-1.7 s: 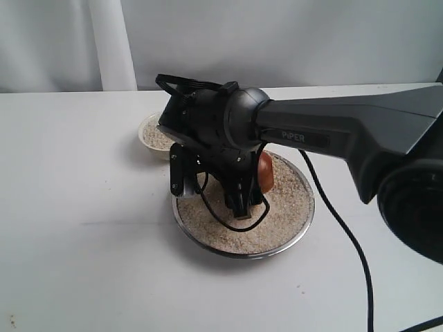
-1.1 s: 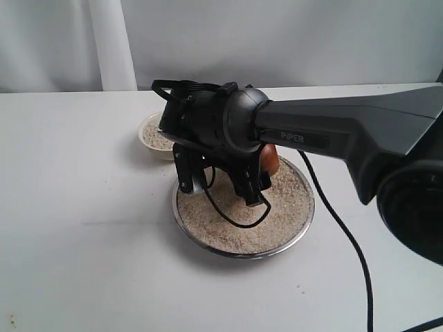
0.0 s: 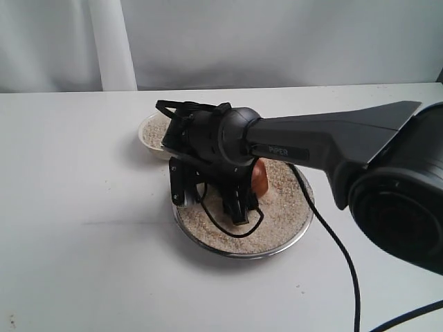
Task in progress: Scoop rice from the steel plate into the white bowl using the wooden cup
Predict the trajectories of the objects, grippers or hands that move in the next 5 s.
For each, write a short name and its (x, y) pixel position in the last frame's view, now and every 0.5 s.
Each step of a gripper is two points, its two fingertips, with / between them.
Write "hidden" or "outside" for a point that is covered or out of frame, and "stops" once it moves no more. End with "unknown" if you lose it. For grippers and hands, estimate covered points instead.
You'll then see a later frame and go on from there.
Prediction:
wooden cup: (246, 180) (238, 178) (236, 178) (235, 179) (236, 179) (241, 180) (226, 106) (201, 54) (189, 81) (184, 95) (187, 90)
robot's right gripper: (253, 209)/(245, 170) (237, 208)/(237, 169) (232, 208)/(237, 170) (222, 207)/(235, 170) (221, 204)/(240, 170) (230, 203)/(253, 169) (209, 124)/(239, 91) (183, 72)/(213, 41) (174, 112)/(191, 77) (190, 113)/(199, 75) (193, 112)/(191, 72)

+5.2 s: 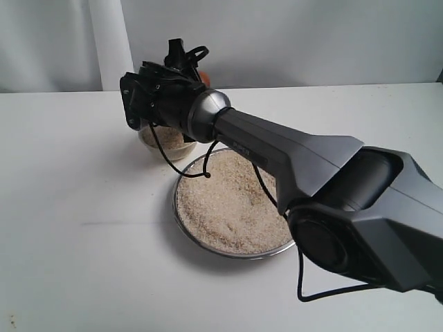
wooden cup: (188, 88) (194, 93) (192, 79) (188, 73) (189, 66) (187, 63) (182, 77) (195, 91) (235, 122) (269, 160) (273, 174)
robot's right gripper: (196, 110)/(190, 71) (206, 112)/(194, 74) (206, 96)/(186, 61) (201, 89)/(177, 55) (205, 78)/(179, 43) (203, 73)/(175, 40) (200, 92)/(184, 52) (206, 107)/(209, 63) (237, 145)/(241, 105) (282, 189)/(275, 150) (287, 205)/(278, 168)

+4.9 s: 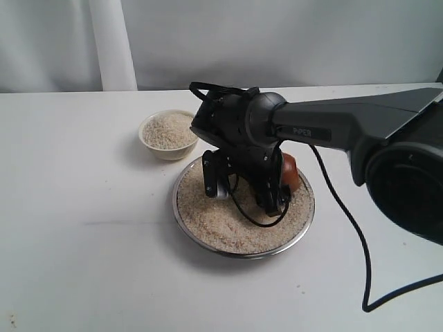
wooden cup: (276, 174) (262, 177) (242, 176) (241, 178) (241, 176) (241, 152) (217, 95) (187, 56) (182, 70) (188, 87) (188, 88)
robot's right gripper: (288, 204)/(279, 167) (270, 208)/(265, 170) (245, 209)/(244, 171) (237, 209)/(243, 173) (233, 204)/(249, 171) (237, 193)/(258, 162) (204, 127)/(232, 93) (160, 63)/(191, 30) (185, 96)/(203, 61) (194, 109)/(201, 69) (195, 112)/(191, 71)

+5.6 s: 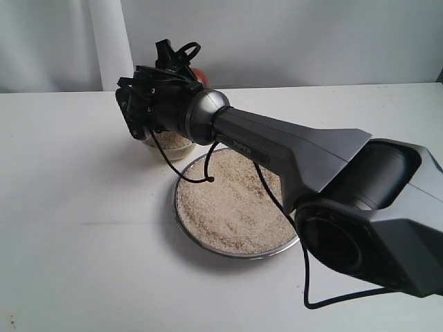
wooden cup: (186, 86) (189, 74) (191, 68) (194, 63) (192, 55) (184, 53) (192, 45) (265, 13) (343, 88) (376, 152) (371, 159)
robot's right gripper: (198, 109)/(183, 70) (192, 92)/(170, 56) (205, 85)/(184, 49) (209, 82)/(184, 49) (211, 73)/(184, 41) (199, 68)/(172, 33) (180, 62)/(187, 11) outside (307, 132)/(347, 102) (346, 168)/(391, 149) (345, 170)/(391, 153)

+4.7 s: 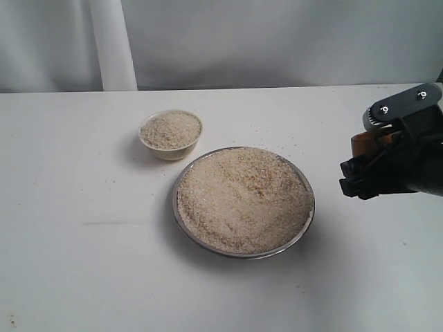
wooden cup: (376, 156) (368, 161) (361, 166) (354, 177) (351, 195) (351, 192) (353, 195) stops
robot's right gripper: (346, 170)/(392, 151) (343, 171)/(389, 154) (323, 158)/(369, 143) (326, 178)/(368, 163) (316, 196)/(352, 181) (320, 195)/(358, 181) (319, 196)/(367, 179) (338, 171)/(393, 150) (390, 118)/(408, 110) outside outside

